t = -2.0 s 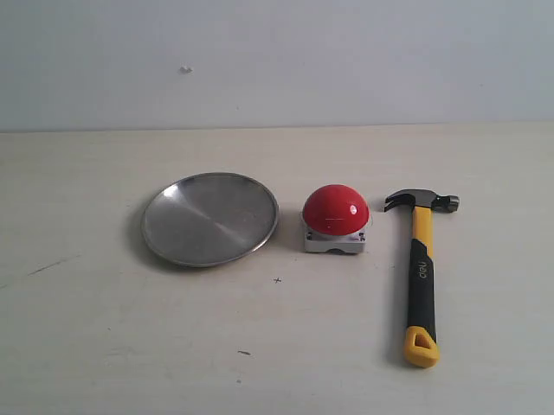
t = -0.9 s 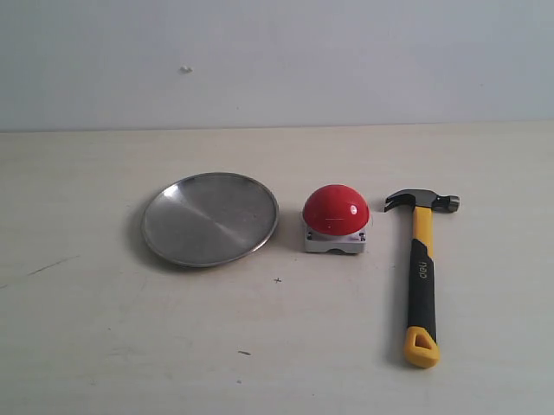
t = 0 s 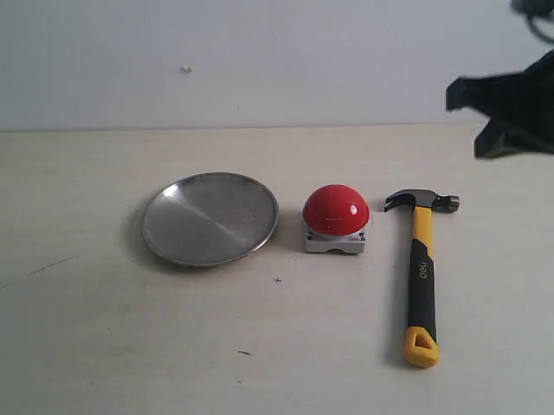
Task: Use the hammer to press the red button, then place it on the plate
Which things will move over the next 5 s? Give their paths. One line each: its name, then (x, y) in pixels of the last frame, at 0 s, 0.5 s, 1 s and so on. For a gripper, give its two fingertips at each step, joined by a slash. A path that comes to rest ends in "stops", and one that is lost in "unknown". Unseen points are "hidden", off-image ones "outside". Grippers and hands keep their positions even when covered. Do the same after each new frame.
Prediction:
yellow and black claw hammer: (422, 273) (422, 273) (422, 273) (422, 273) (423, 271) (430, 252) (456, 207) (474, 190) (491, 173) (495, 156) (478, 141)
robot's left gripper: outside outside outside outside outside outside outside outside outside outside (176, 128)/(195, 121)
robot's right gripper: (473, 162)/(474, 162) (443, 228)/(449, 230) (409, 227)/(446, 236) (402, 227)/(437, 236) (410, 238)/(438, 243) (410, 220)/(432, 224) (436, 157)/(459, 159) (399, 74)/(427, 75) (453, 71)/(486, 74) (462, 72)/(495, 75) (455, 56)/(487, 59)

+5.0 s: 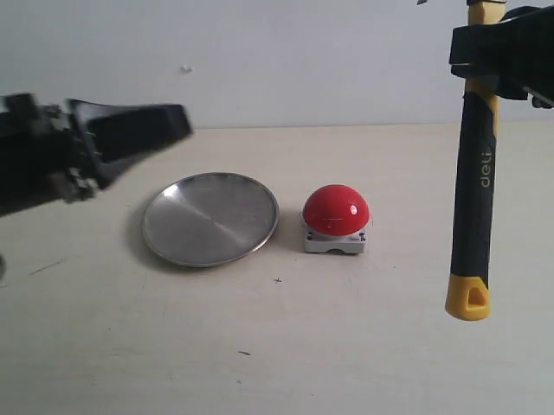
yellow and black claw hammer: (478, 141) (478, 144) (474, 150) (464, 145) (459, 143) (371, 112) (299, 130) (263, 190) (256, 203) (259, 202) (254, 206)
robot's left gripper: (176, 128)/(195, 121) (462, 176)/(522, 205) (468, 172)/(535, 205) (461, 200)/(517, 229) (466, 206)/(490, 218) (382, 139)/(403, 143) (272, 184)/(291, 192) (242, 235)/(259, 246) (240, 240)/(258, 252) (243, 239)/(260, 251) (239, 242)/(257, 253)
robot's right gripper: (455, 56)/(487, 59) (455, 59)/(488, 63) (453, 65)/(485, 70) (446, 66)/(478, 72) (447, 72)/(478, 78) (469, 84)/(526, 92) outside (551, 143)/(551, 143) outside outside outside

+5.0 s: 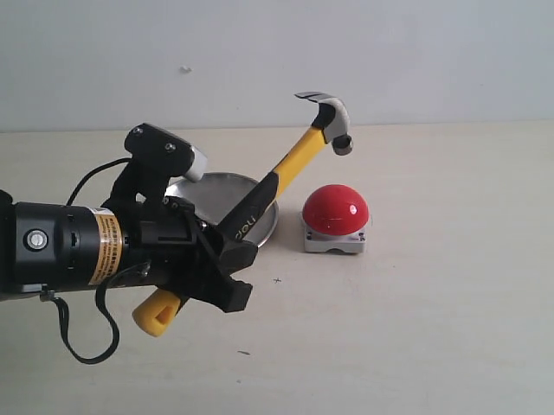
yellow and black claw hammer: (254, 206) (257, 188) (265, 185) (272, 181) (271, 209) (240, 199) (185, 61) (187, 91) (189, 121) (190, 168) (189, 186)
robot's left gripper: (239, 242)/(257, 253) (241, 227)/(259, 237) (242, 239)/(260, 247) (259, 248)/(278, 260) (260, 202)/(281, 212) (237, 233)/(257, 244) (188, 96)/(214, 99) (155, 41)/(170, 23) (206, 159)/(215, 147) (207, 203)/(218, 194) (196, 215)/(206, 206)
robot's right gripper: outside (551, 341)/(552, 341) stops

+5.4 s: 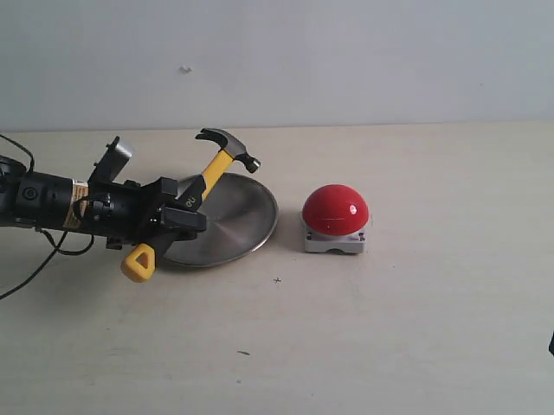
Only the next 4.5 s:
yellow and black claw hammer: (189, 200) (184, 202) (180, 205) (195, 219) (200, 219) stops
robot's left gripper: (199, 231)/(208, 223) (200, 235)/(209, 227) (193, 234)/(203, 225) (193, 249)/(213, 234) (149, 202)/(150, 201) (44, 136)/(44, 136) outside outside outside outside

